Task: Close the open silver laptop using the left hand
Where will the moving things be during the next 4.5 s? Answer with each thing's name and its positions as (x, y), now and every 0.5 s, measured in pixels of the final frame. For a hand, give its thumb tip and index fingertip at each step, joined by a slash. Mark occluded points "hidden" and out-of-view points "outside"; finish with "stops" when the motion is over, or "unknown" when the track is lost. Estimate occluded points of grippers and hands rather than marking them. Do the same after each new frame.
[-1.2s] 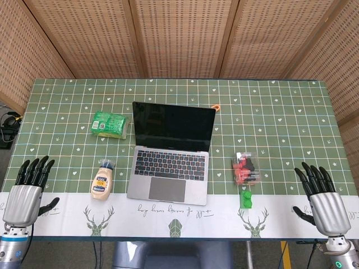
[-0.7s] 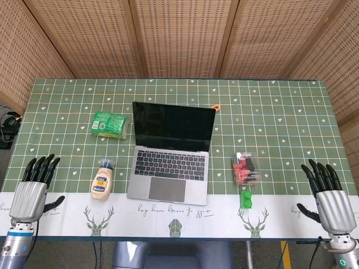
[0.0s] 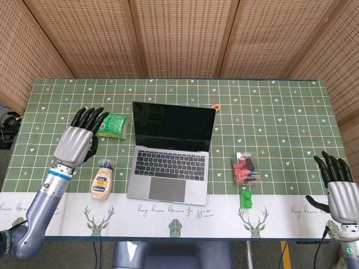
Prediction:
silver laptop: (171, 154) (171, 154) (171, 154) (171, 154) (172, 158) (171, 168) (170, 176) stops
left robot hand: (95, 137)/(108, 113) (135, 115)/(150, 95) (162, 109)/(173, 95) (172, 113)/(181, 102) (177, 118)/(185, 109) (177, 135)/(184, 129) (167, 166)/(172, 165) (156, 186)/(162, 184) (152, 195)/(158, 192) (150, 191)/(164, 174)
right robot hand: (306, 196)/(314, 156) (310, 195)/(319, 154) (315, 194)/(326, 153) (318, 193)/(331, 153) (318, 194)/(331, 153) (316, 195)/(328, 155) (312, 197)/(323, 157) stops

